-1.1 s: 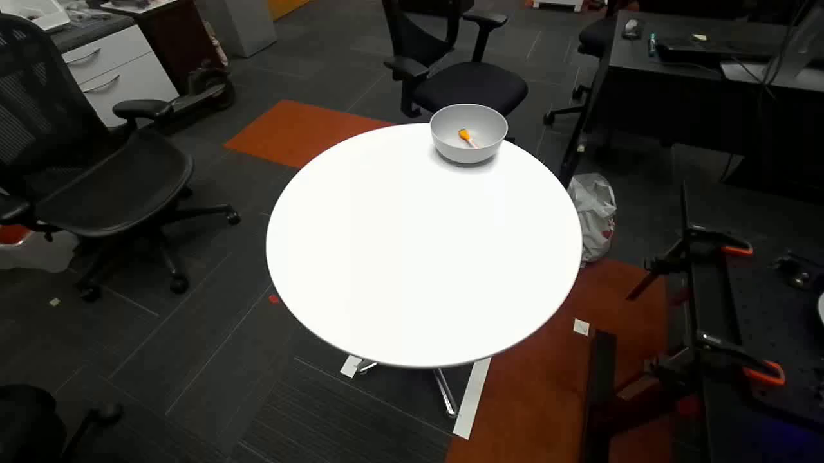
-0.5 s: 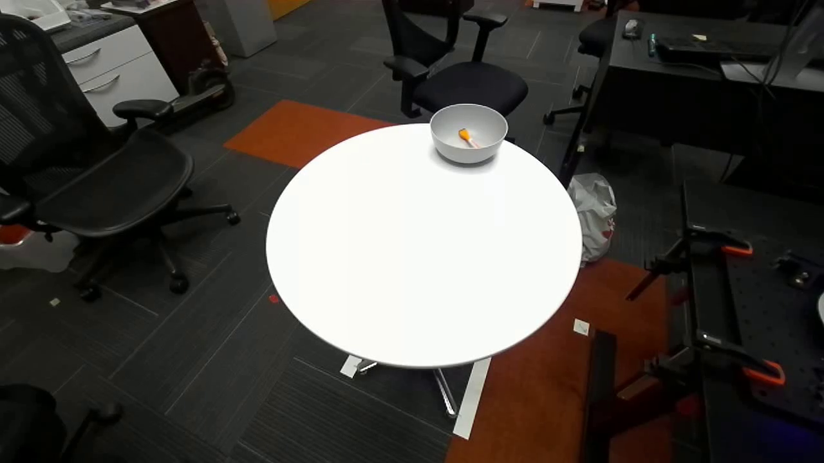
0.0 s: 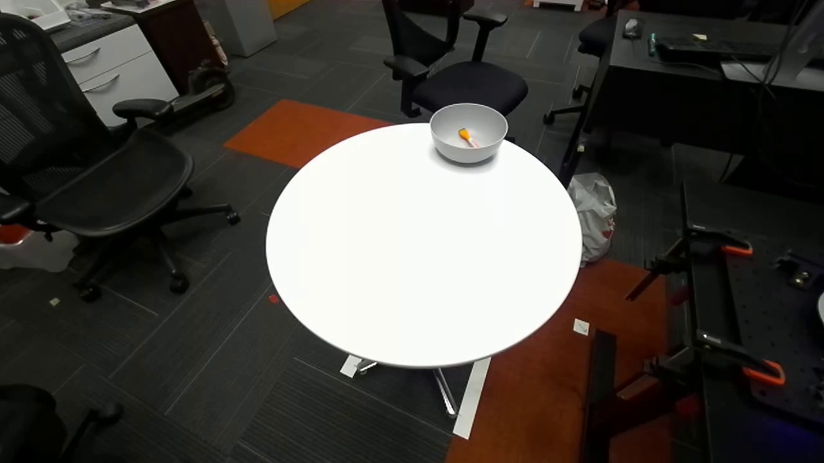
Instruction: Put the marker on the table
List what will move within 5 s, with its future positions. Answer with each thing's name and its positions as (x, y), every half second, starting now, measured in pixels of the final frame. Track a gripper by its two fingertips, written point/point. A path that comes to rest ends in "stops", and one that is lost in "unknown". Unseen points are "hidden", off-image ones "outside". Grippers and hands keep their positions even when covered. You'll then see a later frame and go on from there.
gripper: outside outside (562, 1)/outside (537, 54)/(490, 55) (534, 69)/(489, 72) (533, 69)/(488, 72) (514, 73)/(471, 77) (499, 98)/(459, 104) (495, 119)/(456, 126) (493, 130)/(456, 138) (493, 134)/(457, 143)

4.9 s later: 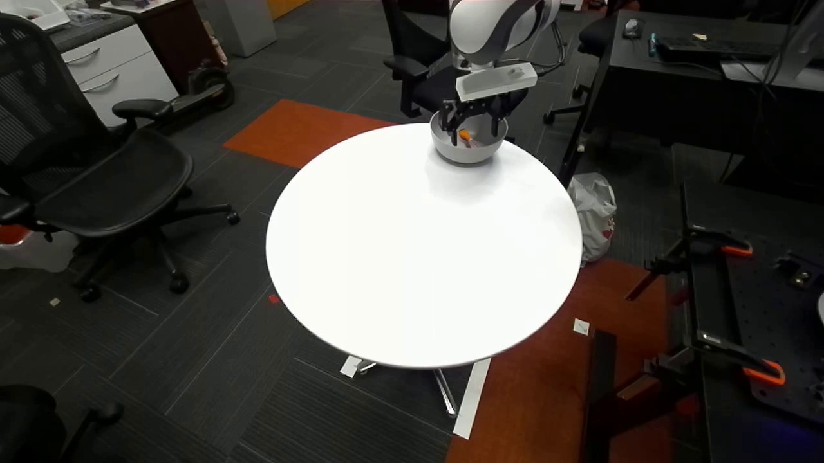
orange marker: (471, 143) (471, 143) (471, 143) (472, 141) (478, 129) (481, 149) (484, 169) (485, 199) (488, 229) (489, 244) (489, 252)
gripper: (493, 134)/(457, 143) (491, 137)/(458, 145) (477, 143)/(465, 146) (472, 141)/(468, 142) (479, 116)/(474, 117) (481, 91)/(475, 91) (478, 134)/(473, 136) (481, 190)/(475, 192) (484, 223)/(478, 225) (489, 233)/(473, 239) (505, 207)/(464, 221)

